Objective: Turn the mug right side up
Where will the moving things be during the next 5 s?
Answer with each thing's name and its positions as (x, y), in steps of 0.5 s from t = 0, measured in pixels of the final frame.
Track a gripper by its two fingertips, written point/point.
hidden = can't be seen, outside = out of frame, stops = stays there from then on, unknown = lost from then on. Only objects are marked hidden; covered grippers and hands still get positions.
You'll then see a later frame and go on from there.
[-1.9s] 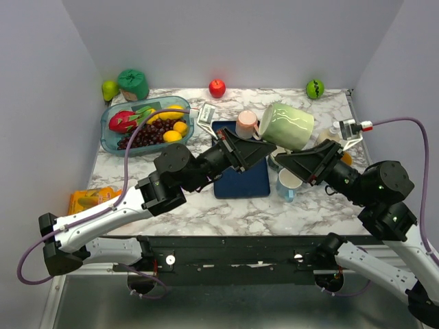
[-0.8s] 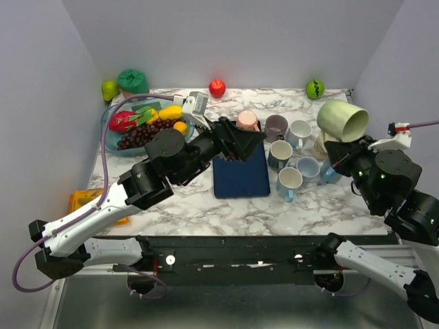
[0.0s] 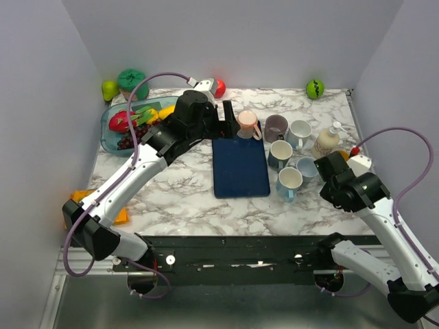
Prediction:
robot's left gripper: (217, 126)/(239, 127) (220, 133)/(242, 134) (221, 137)/(242, 138) (228, 138)/(248, 137) (246, 132)/(266, 129) (244, 133)/(261, 129) (241, 136)/(250, 134) (237, 132)/(248, 130) (239, 128)/(246, 127) (238, 130)/(244, 129) (239, 129)/(239, 129)
robot's right gripper: (330, 194)/(331, 194) (316, 211)/(317, 211) (302, 209)/(311, 214) (298, 189)/(318, 200) (311, 181)/(333, 194) (315, 185)/(336, 198) (315, 186)/(337, 198) (315, 187)/(337, 199) stops

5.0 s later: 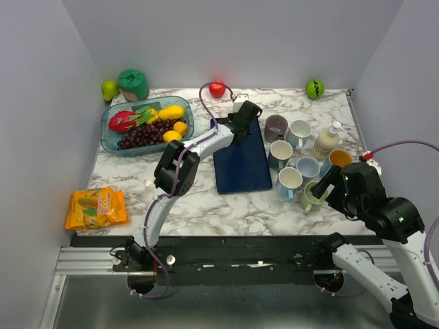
pink mug: hidden (237, 107) (267, 104) (292, 104) (301, 104) (299, 111) (295, 149) (297, 184) (290, 195) (284, 196) (281, 212)
robot's left gripper: (239, 129)/(239, 129) (235, 117)/(235, 117) (261, 114)/(261, 114) (285, 127)/(285, 127) (291, 128)/(291, 128) (284, 130)/(292, 135) (229, 152)/(250, 156) (197, 163)/(223, 164) (195, 156)/(220, 156) (195, 149)/(220, 148) (197, 150)/(222, 150)
robot's right gripper: (313, 188)/(334, 200) (301, 178)/(319, 185) (282, 156)/(287, 154) (286, 140)/(284, 136) (288, 133)/(286, 131) (289, 137)/(289, 137) (298, 167)/(298, 167) (304, 210)/(305, 210) (297, 214)/(298, 214) (294, 212)/(294, 212) (288, 227)/(289, 227)

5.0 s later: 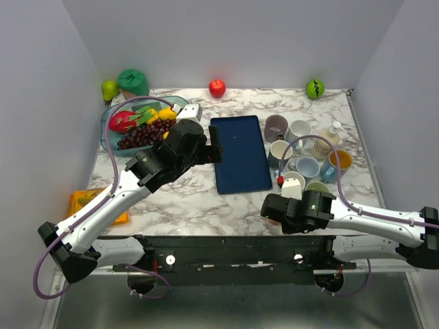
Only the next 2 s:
pink mug: (281, 212) hidden (289, 216) stops
robot's left gripper: (197, 149)/(222, 149) (195, 153)/(220, 153) (189, 158)/(214, 157) (170, 129)/(195, 131) (171, 128)/(197, 131)
robot's right gripper: (288, 226)/(288, 226) (290, 233)/(297, 232) (277, 218)/(299, 219) (317, 177)/(336, 176) (325, 172)/(344, 167)

